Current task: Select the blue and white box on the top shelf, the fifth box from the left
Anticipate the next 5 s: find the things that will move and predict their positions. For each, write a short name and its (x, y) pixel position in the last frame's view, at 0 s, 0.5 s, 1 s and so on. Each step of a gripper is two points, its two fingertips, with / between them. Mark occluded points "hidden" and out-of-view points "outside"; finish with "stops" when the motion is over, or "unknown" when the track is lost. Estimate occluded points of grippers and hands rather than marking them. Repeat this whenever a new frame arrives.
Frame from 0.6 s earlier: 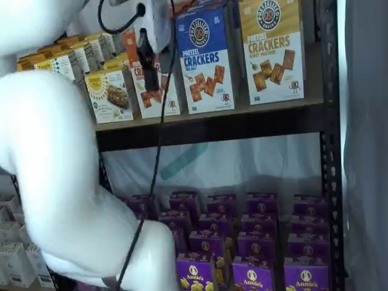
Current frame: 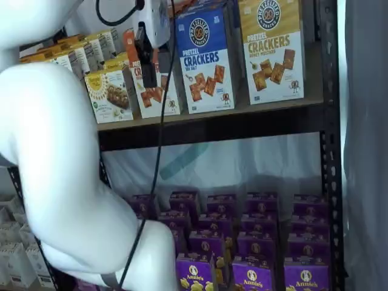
black two-finger gripper: (150, 87)/(164, 72) (146, 73)/(161, 53) (144, 58)/(160, 35) (146, 45)/(162, 20) (150, 33)/(165, 10) (158, 27)/(171, 6) (169, 26)/(180, 7) (180, 28)/(189, 10) (185, 31)/(193, 14) (188, 33)/(196, 17) (189, 37)/(196, 24)

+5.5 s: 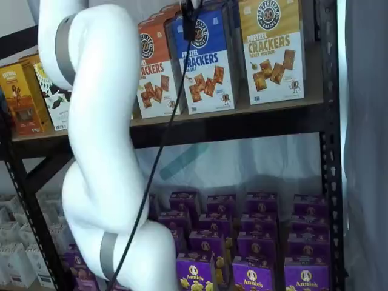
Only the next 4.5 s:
blue and white pretzel crackers box: (205, 61) (205, 61) (205, 61) (205, 61) (204, 61) (204, 61) (202, 61) (199, 64) (190, 78) (185, 87)
black two-finger gripper: (190, 40)/(196, 30) (192, 40)/(196, 33) (193, 38)/(198, 32) (192, 40)/(197, 33) (191, 41)/(196, 34) (189, 42)/(195, 35) (186, 41)/(192, 33) (182, 42)/(189, 35) (173, 58)/(180, 50) (167, 67)/(175, 59)

